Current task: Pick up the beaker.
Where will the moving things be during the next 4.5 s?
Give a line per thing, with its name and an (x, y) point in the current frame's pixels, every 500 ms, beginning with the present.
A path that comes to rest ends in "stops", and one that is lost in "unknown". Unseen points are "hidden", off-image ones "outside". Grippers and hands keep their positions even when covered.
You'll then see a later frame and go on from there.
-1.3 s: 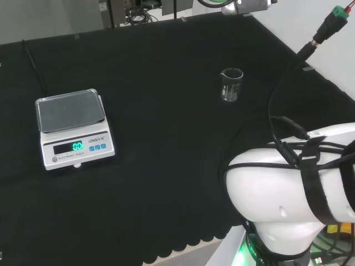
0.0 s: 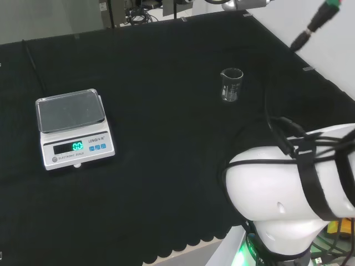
robot's hand: outside (201, 6) (217, 33) (221, 48) (223, 59) (226, 68) (228, 72) (226, 75) (227, 79) (225, 75)

